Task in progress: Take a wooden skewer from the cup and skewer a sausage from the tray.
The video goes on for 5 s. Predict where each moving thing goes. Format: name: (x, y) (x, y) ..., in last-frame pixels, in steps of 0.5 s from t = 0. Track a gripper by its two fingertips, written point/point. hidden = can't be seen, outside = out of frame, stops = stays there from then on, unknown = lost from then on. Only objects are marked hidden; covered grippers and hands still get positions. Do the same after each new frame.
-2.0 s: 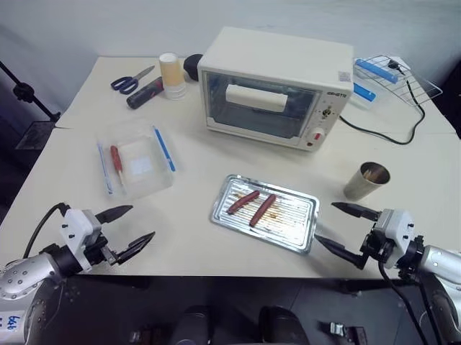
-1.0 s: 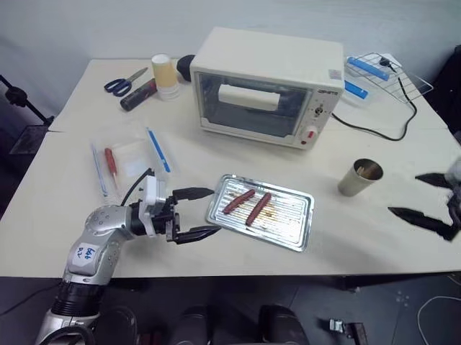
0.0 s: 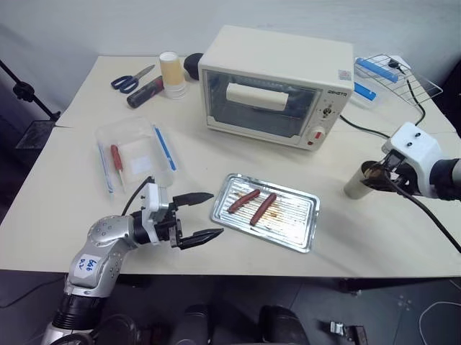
wooden skewer: (362, 178) (365, 180) (375, 168) (371, 130) (306, 133) (304, 132) (301, 130) (272, 135) (172, 184) (166, 192) (165, 194)
metal cup: (366, 180) (370, 183) (378, 187) (377, 186) (380, 188) (380, 188) (380, 188) (379, 187) (376, 186) (374, 185) (372, 184)
left gripper: (214, 195)/(224, 229) (215, 195)/(225, 229) (217, 192)/(226, 227) (228, 178)/(238, 213) (261, 144)/(276, 175) (281, 125)/(298, 151) (292, 123)/(302, 136) (273, 138)/(276, 141) (181, 180)/(184, 184) (173, 188)/(177, 192) (173, 190)/(176, 194)
right gripper: (366, 171)/(360, 181) (362, 175)/(362, 178) (382, 162)/(382, 165) (382, 120)/(382, 123) (322, 120)/(321, 123) (322, 119)/(321, 122) (322, 123)/(320, 127) (326, 146)/(323, 156) (328, 207)/(322, 242) (264, 193)/(271, 227) (258, 200)/(266, 223)

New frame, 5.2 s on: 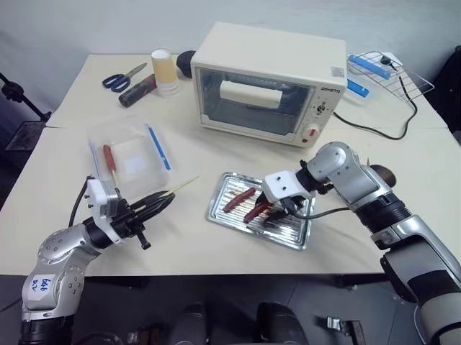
wooden skewer: (165, 195) (167, 193) (169, 191) (180, 200) (206, 223) (209, 222) (212, 223) (213, 224) stops
red sausage: (259, 209) (259, 210) (259, 210) (261, 210) (268, 208) (267, 212) (268, 212) stops
left gripper: (172, 191)/(175, 195) (174, 189)/(177, 193) (176, 188)/(179, 192) (187, 196)/(189, 201) (211, 220)/(212, 226) (213, 219)/(215, 226) (215, 220)/(216, 226) (216, 222)/(218, 227) stops
right gripper: (255, 203)/(264, 221) (254, 205)/(261, 220) (253, 208)/(258, 217) (255, 208)/(259, 216) (261, 206)/(265, 214) (259, 210)/(263, 218) stops

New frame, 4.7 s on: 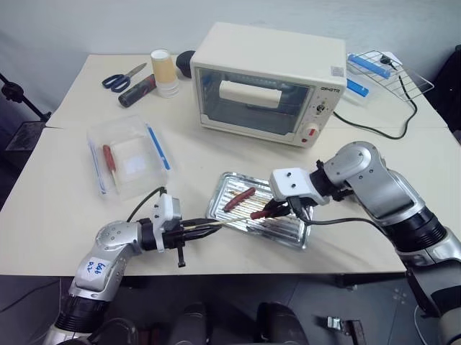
wooden skewer: (218, 224) (216, 222) (217, 222) (218, 222) (220, 223) (223, 223) (238, 218) (252, 212) (257, 211) (223, 200) (179, 187)
red sausage: (271, 211) (271, 211) (271, 212) (272, 213) (272, 213) (272, 213) (274, 212) (280, 209) (282, 208) (249, 191) (207, 170)
left gripper: (220, 221)/(223, 226) (218, 220)/(220, 226) (219, 220)/(221, 226) (220, 219)/(222, 226) (222, 221)/(224, 227) (224, 221)/(226, 227) (237, 215)/(239, 222) (249, 211)/(251, 216) (254, 209)/(255, 215) (220, 199)/(223, 205) (178, 187)/(181, 192)
right gripper: (263, 210)/(267, 218) (263, 210)/(267, 218) (264, 211)/(267, 218) (264, 211)/(268, 219) (264, 211)/(268, 219) (264, 211)/(268, 219) (267, 210)/(270, 218) (272, 206)/(275, 214) (275, 206)/(276, 213) (279, 195)/(280, 218) (284, 183)/(285, 223)

